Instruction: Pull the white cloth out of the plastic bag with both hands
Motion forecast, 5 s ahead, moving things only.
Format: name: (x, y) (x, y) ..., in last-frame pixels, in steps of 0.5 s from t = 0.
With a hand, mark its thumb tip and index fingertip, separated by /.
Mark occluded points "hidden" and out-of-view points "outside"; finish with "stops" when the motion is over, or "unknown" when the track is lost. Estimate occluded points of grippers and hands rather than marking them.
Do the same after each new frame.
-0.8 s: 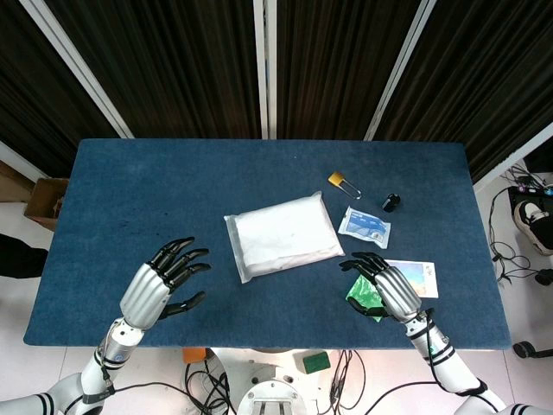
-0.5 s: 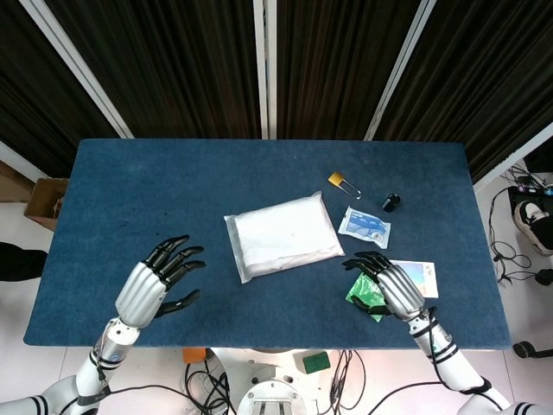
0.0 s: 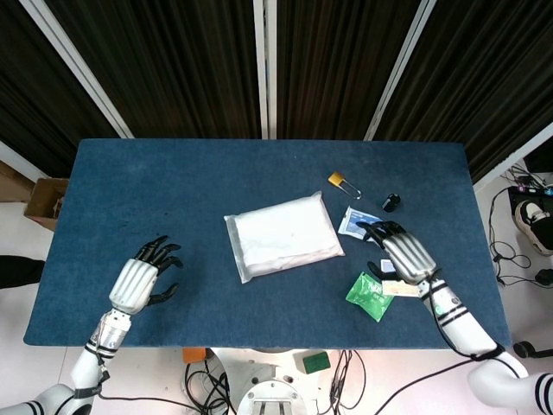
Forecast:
white cloth: (286, 235) (286, 235) (286, 235) (286, 235) (286, 235) (287, 236) (288, 236) (283, 239) (263, 248) stops
translucent plastic bag: (283, 236) (283, 236) (283, 236) (284, 235) (284, 235) (285, 236) (287, 236) (282, 239) (262, 248) stops
left robot hand: (177, 285)/(181, 265) (197, 282)/(201, 263) (217, 277)/(221, 260) (232, 272)/(234, 252) (237, 270)/(239, 247) (239, 270)/(243, 246) (244, 266)/(251, 248) (235, 268)/(239, 251) (213, 279)/(215, 259) stops
right robot hand: (369, 263)/(363, 236) (355, 253)/(343, 216) (341, 242)/(323, 198) (331, 235)/(316, 200) (325, 233)/(311, 201) (323, 234)/(309, 201) (321, 233)/(308, 201) (324, 231)/(311, 197) (331, 271)/(322, 237) (315, 237)/(307, 214) (300, 212)/(293, 196)

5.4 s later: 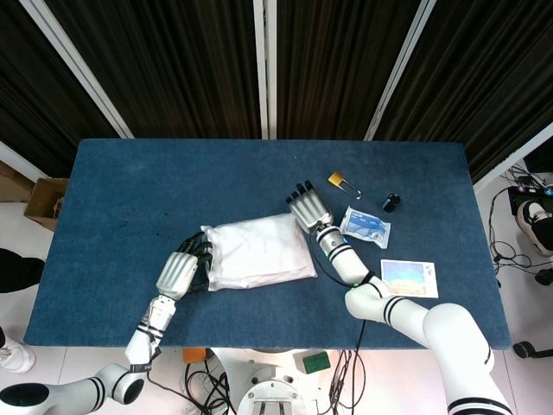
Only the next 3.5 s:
white cloth: (259, 252) (257, 252) (257, 251) (254, 248) (241, 241) (230, 239) (222, 240) (219, 228)
translucent plastic bag: (258, 251) (257, 252) (257, 251) (259, 248) (281, 236) (312, 223) (324, 216) (322, 220)
left robot hand: (210, 283)/(211, 261) (208, 283)/(209, 261) (207, 282)/(208, 261) (203, 280)/(205, 261) (181, 274)/(183, 260) (152, 271)/(154, 257) (141, 274)/(141, 254) (149, 279)/(143, 232)
right robot hand: (296, 215)/(288, 200) (292, 215)/(284, 201) (294, 214)/(286, 201) (299, 211)/(293, 197) (327, 200)/(322, 186) (364, 192)/(361, 176) (380, 193)/(376, 173) (381, 202)/(370, 169)

